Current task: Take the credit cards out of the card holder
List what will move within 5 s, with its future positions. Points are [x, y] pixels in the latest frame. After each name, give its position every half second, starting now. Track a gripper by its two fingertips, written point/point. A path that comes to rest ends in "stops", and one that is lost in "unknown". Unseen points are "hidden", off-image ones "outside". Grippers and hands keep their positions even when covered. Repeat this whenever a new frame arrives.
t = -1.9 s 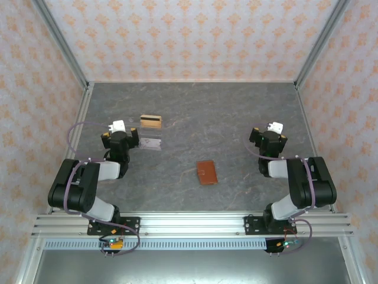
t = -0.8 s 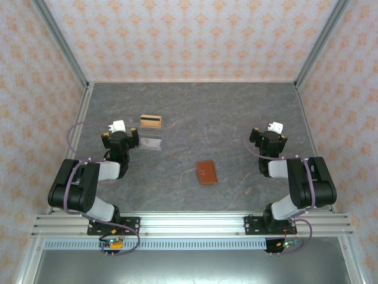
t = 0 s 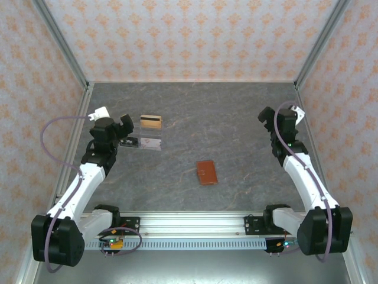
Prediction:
brown leather card holder: [207, 172] [207, 172] [207, 172] [207, 172] [208, 172] [209, 171] [209, 171] [209, 171] [214, 169] [192, 157] [189, 156]
robot's left gripper: [103, 125]/[124, 117] [110, 132]/[131, 124] [108, 135]/[129, 127] [103, 135]/[125, 126] [103, 136]/[125, 128] [104, 136]/[125, 128] [105, 136]/[126, 128] [104, 136]/[125, 127] [104, 136]/[125, 127] [105, 136]/[126, 127] [128, 133]/[148, 126]
robot's right gripper: [269, 112]/[285, 126] [227, 131]/[245, 137] [197, 163]/[212, 159] [195, 171]/[206, 165] [198, 171]/[204, 168] [199, 164]/[201, 163] [195, 156]/[206, 154] [201, 174]/[211, 170] [208, 169]/[211, 168] [192, 154]/[194, 154] [194, 154]/[204, 156]

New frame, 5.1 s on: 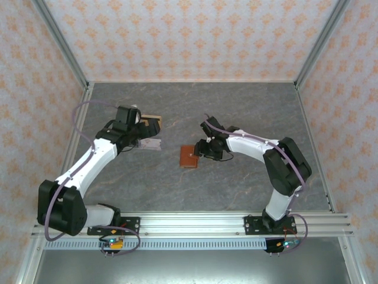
robot's left gripper: [135, 132]/[155, 126] [159, 143]/[175, 138] [170, 153]/[180, 149] [176, 158]/[184, 154] [180, 158]/[186, 154] [183, 158]/[188, 154] [186, 157]/[191, 153] [188, 153]/[189, 152] stops
robot's right gripper: [197, 154]/[208, 157] [194, 155]/[201, 156] [196, 158]/[202, 158] [196, 155]/[201, 155] [196, 156]/[199, 156] [197, 156]/[200, 157] [198, 155]/[201, 156] [196, 150]/[202, 152] [192, 148]/[198, 150] [195, 150]/[198, 151] [202, 149]/[203, 149]

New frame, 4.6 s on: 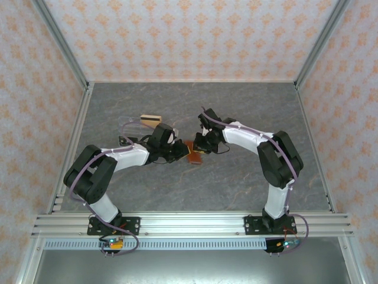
robot's left gripper: [188, 153]/[189, 153] [188, 154]/[188, 153] [187, 154]/[188, 153] [179, 157]/[190, 152] [165, 144]/[183, 138] [156, 143]/[175, 136] [169, 149]/[183, 144] [180, 148]/[189, 145] [186, 150]/[194, 147] [203, 144]/[209, 141] [204, 148]/[210, 145]
robot's right gripper: [196, 150]/[199, 151] [203, 149]/[204, 149] [204, 149]/[208, 149] [202, 151]/[203, 151] [206, 139]/[207, 139] [198, 143]/[198, 143] [208, 141]/[209, 141] [215, 142]/[215, 142] [216, 144]/[216, 144] [218, 146]/[220, 146] [220, 139]/[226, 141]

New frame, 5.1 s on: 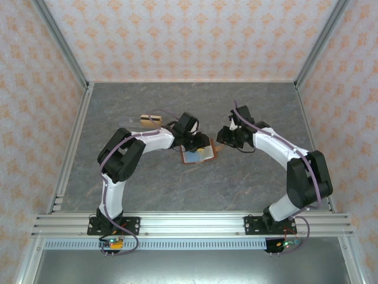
robot's left gripper: [204, 147]/[209, 145] [204, 148]/[205, 148] [193, 143]/[198, 141] [184, 149]/[191, 146] [184, 152]/[191, 150] [189, 151]/[194, 149] [199, 146]/[204, 144] [202, 148]/[209, 144] [200, 148]/[209, 143] [194, 149]/[199, 146] [194, 151]/[199, 148]
robot's right gripper: [219, 139]/[224, 141] [213, 150]/[214, 150] [212, 152]/[213, 152] [212, 153]/[214, 153] [212, 153]/[213, 153] [212, 152]/[213, 153] [213, 152]/[214, 152] [221, 144]/[223, 144] [216, 142]/[218, 143] [211, 147]/[214, 148] [210, 150]/[213, 151]

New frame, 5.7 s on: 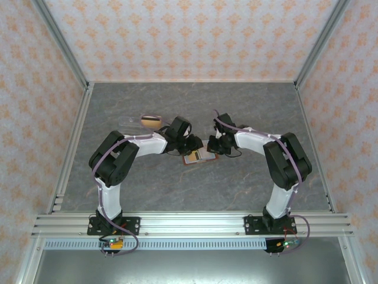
pale pink credit card: [206, 150] [206, 150] [205, 149] [200, 148] [195, 139] [190, 127] [185, 117] [183, 116] [180, 122] [155, 131] [149, 141]
robot's left gripper: [199, 149]/[202, 147] [200, 149]/[203, 148] [201, 147]/[202, 147] [195, 147]/[196, 147] [185, 140]/[185, 140] [183, 126]/[183, 126] [181, 119]/[181, 119] [178, 115]/[178, 115] [144, 129]/[157, 118] [113, 139]/[129, 125] [108, 140]/[125, 126]
robot's right gripper: [209, 150]/[212, 151] [210, 150]/[212, 151] [210, 150]/[212, 151] [210, 150]/[212, 151] [206, 145]/[213, 147] [191, 125]/[199, 134] [188, 116]/[191, 122] [189, 115]/[189, 116] [186, 122]/[186, 122] [160, 130]/[160, 130] [153, 139]/[153, 139]

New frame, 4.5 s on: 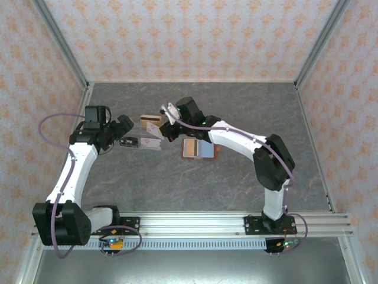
pale pink credit card: [155, 131] [149, 141] [150, 142] [151, 143] [151, 143] [151, 143] [151, 143] hidden hidden [151, 143] [151, 143]
robot's left gripper: [112, 139]/[129, 125] [108, 140]/[125, 126] [110, 142]/[126, 128] [112, 143]/[128, 129] [112, 143]/[128, 129] [115, 146]/[131, 132] [129, 146]/[146, 136] [156, 143]/[172, 137] [181, 146]/[188, 144] [184, 148]/[187, 147] [184, 148]/[186, 147]
robot's right gripper: [160, 130]/[160, 130] [153, 139]/[153, 139] [152, 140]/[152, 140] [152, 142]/[152, 139] [157, 137]/[163, 127] [189, 133]/[206, 128] [195, 142]/[203, 143] [199, 144]/[203, 145] [198, 145]/[201, 146] stops

